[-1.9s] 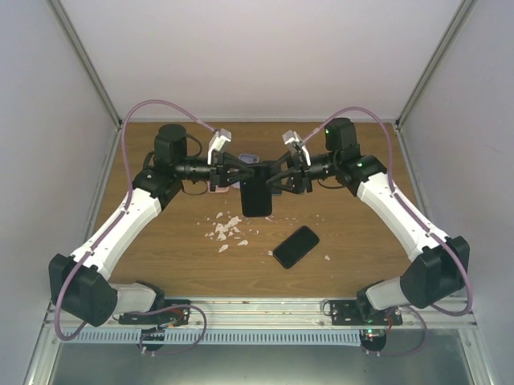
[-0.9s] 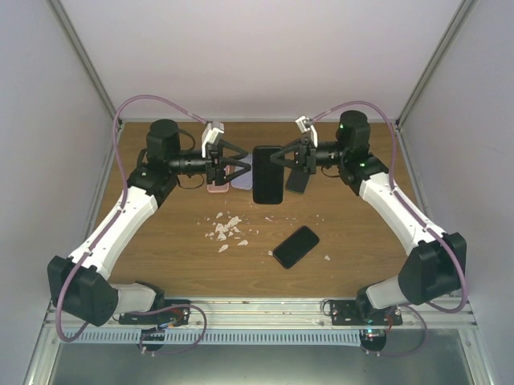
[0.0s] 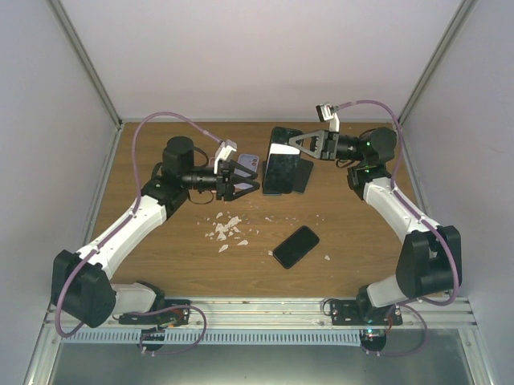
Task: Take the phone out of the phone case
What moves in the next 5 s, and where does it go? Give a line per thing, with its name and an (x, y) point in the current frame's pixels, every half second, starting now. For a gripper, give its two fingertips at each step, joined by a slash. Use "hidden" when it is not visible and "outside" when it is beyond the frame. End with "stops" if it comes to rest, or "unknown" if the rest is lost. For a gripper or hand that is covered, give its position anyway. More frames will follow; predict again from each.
robot's left gripper: (257, 176)/(259, 186) (259, 176)/(261, 186) (261, 176)/(262, 186) (261, 176)/(263, 184) (262, 175)/(264, 181) (266, 182)/(266, 186) (267, 168)/(270, 170) (268, 170)/(270, 172) (274, 169)/(274, 171) (269, 166)/(273, 168) (272, 165)/(274, 166)

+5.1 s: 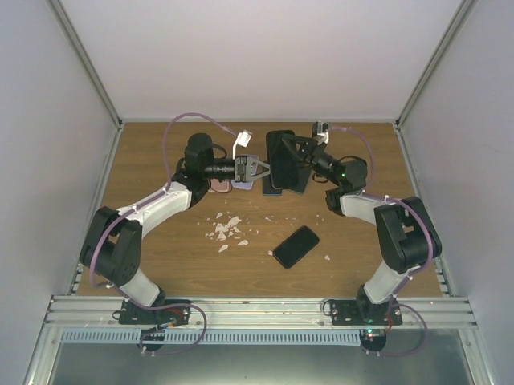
black phone: (283, 160) (277, 160) (265, 153) (256, 157) (248, 159) (246, 159) stops
black phone case: (283, 160) (277, 160) (265, 153) (256, 157) (248, 159) (246, 159) stops
robot's left gripper: (273, 168)/(273, 168) (270, 172)/(271, 172) (254, 161)/(255, 161) (241, 164)/(242, 163) (239, 168)/(239, 166) (238, 167)/(238, 166) (237, 167)/(237, 165) (235, 165)/(236, 163) (237, 168)/(237, 166) stops
robot's right gripper: (282, 138)/(280, 139) (279, 142)/(278, 143) (281, 152)/(278, 158) (285, 130)/(293, 125) (258, 165)/(270, 148) (245, 178)/(253, 159) (243, 178)/(249, 163) (243, 176)/(247, 163) (244, 175)/(249, 162) (247, 176)/(250, 164) (246, 171)/(248, 163)

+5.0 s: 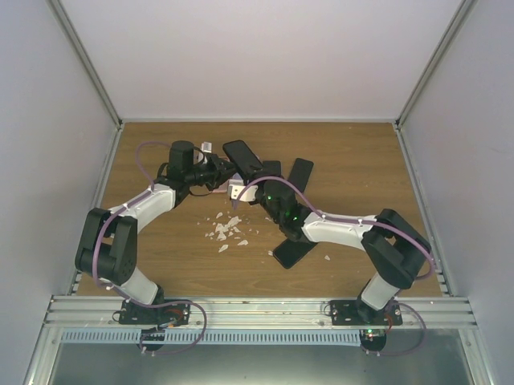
black phone: (243, 160) (242, 159) (240, 160) (239, 157) (238, 153) (245, 131) (263, 106) (276, 112) stops
black phone case: (243, 160) (242, 159) (240, 160) (239, 158) (238, 155) (233, 156) (219, 159) (195, 154) (187, 170) (191, 176) (194, 177)
robot's left gripper: (238, 169)/(239, 167) (237, 168)/(238, 166) (235, 169)/(236, 168) (234, 167)/(235, 166) (234, 164)/(235, 163) (221, 169)/(222, 168) (218, 169)/(219, 169) (186, 161)/(187, 161) (177, 177)/(178, 176) (182, 182)/(183, 181) (184, 183)/(188, 182)
robot's right gripper: (246, 171)/(248, 163) (248, 167)/(248, 165) (247, 167)/(247, 165) (248, 164)/(248, 163) (249, 160)/(250, 158) (266, 128)/(267, 126) (280, 117)/(282, 115) (295, 127)/(296, 125) stops

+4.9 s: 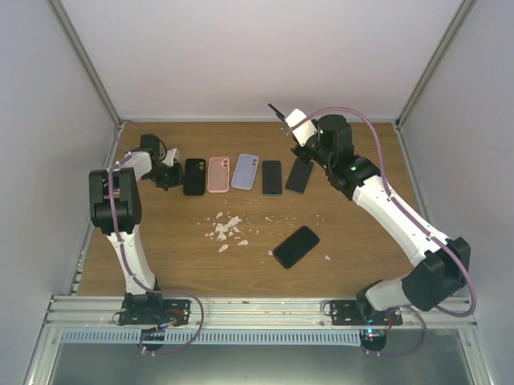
black phone: (279, 114) (275, 112) (260, 106) (242, 99) (224, 112) (215, 118) (210, 124) (206, 127) (211, 134) (235, 152) (249, 163)
robot's left gripper: (185, 182)/(187, 182) (175, 175)/(190, 171) (162, 126)/(183, 122) (170, 112)/(178, 105) (186, 120)/(187, 110) (199, 123)/(200, 115) (209, 123)/(209, 120) (206, 124)/(207, 123) (207, 127)/(207, 127) (236, 147)/(236, 147) (252, 161)/(252, 163)
robot's right gripper: (295, 128)/(297, 126) (292, 125)/(293, 124) (275, 116)/(276, 114) (252, 114)/(252, 113) (234, 132)/(234, 130) (228, 136)/(228, 135) (222, 146)/(222, 145) (230, 153)/(232, 137) (255, 151)/(269, 118) (267, 164)/(279, 134) (268, 175)/(271, 157)

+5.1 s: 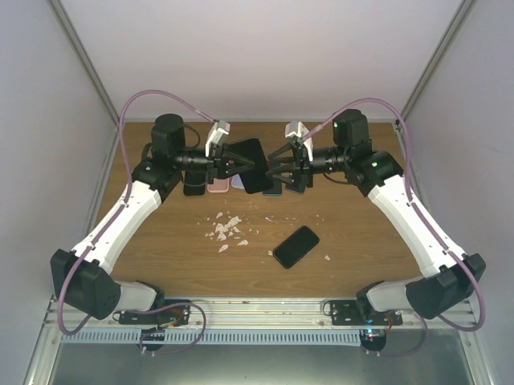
black phone: (251, 165) (260, 168) (266, 169) (296, 165) (318, 166) (321, 172) (325, 178) (320, 177) (316, 176) stops
robot's left gripper: (254, 163)/(254, 164) (262, 165)/(262, 167) (261, 154)/(264, 173) (245, 140)/(254, 159) (234, 136)/(245, 155) (229, 136)/(242, 153) (224, 136)/(239, 151) (222, 135)/(238, 148) (220, 136)/(236, 147) (217, 135)/(234, 146) (212, 135)/(232, 146)
robot's right gripper: (267, 174)/(269, 158) (266, 170)/(267, 164) (268, 173)/(268, 172) (299, 164)/(299, 164) (336, 173)/(337, 174) (336, 175)/(336, 176) (330, 178)/(330, 179) (326, 177)/(326, 178) (318, 175)/(318, 176) (318, 173)/(322, 178) (324, 167)/(335, 175)

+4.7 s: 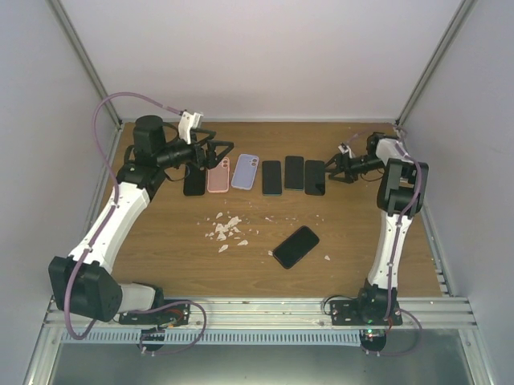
large black cased phone: (296, 246) (296, 246) (296, 246) (296, 246) (296, 246) (295, 245) (294, 243) (291, 244) (285, 249) (279, 252) (276, 254)
robot's left gripper: (214, 133)/(232, 144) (223, 144)/(244, 158) (272, 197)/(285, 225) (298, 235)/(302, 267) (299, 239)/(302, 269) (288, 229)/(296, 257) (282, 227)/(293, 252) (287, 229)/(297, 254) (280, 239)/(285, 261) (277, 238)/(276, 262) (276, 235)/(274, 264)
robot's right gripper: (322, 170)/(329, 178) (327, 160)/(341, 166) (334, 155)/(352, 155) (336, 156)/(355, 156) (338, 155)/(357, 154) (338, 155)/(357, 154) (338, 155)/(357, 155) (337, 156)/(356, 155) (334, 162)/(352, 160) (307, 202)/(319, 201) (294, 208)/(302, 206)

